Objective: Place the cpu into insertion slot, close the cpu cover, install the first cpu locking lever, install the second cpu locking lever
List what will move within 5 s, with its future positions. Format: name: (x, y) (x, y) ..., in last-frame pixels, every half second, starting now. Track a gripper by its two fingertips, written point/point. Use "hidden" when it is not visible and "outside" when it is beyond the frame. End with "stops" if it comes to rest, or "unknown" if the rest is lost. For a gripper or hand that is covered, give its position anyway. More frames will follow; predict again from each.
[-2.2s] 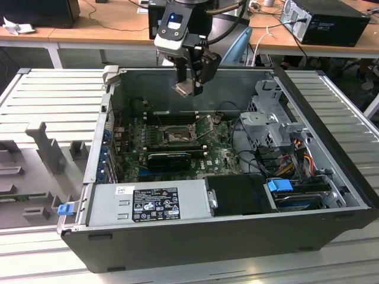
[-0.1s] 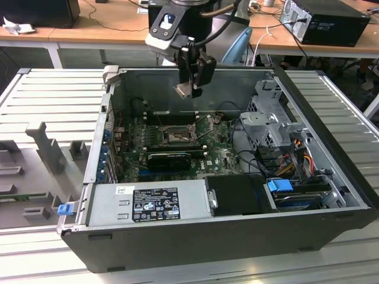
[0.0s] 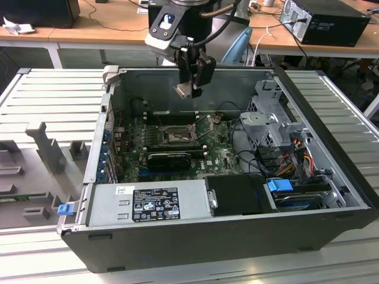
silver CPU chip: (187, 89) (187, 90) (187, 91) (188, 91) (188, 92) (188, 94) (188, 96) (188, 97) stops
gripper: (195, 97)/(185, 85) (195, 98)/(186, 86) (194, 98)/(186, 86) (194, 99)/(187, 87) (193, 100)/(188, 88) (193, 102)/(188, 89) (193, 104)/(188, 92) (192, 106)/(188, 93) (191, 107)/(190, 94) stops

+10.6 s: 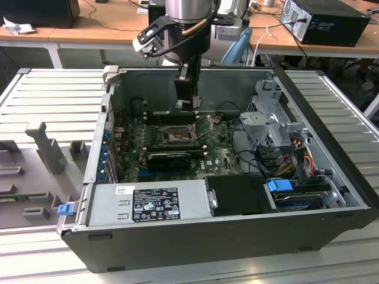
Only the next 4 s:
gripper: (188, 111)/(192, 98) (189, 111)/(192, 98) (190, 110)/(191, 98) (190, 111)/(190, 98) (189, 113)/(189, 100) (190, 113)/(187, 100) (190, 114)/(187, 101) (190, 115)/(187, 102) (191, 116)/(185, 104)

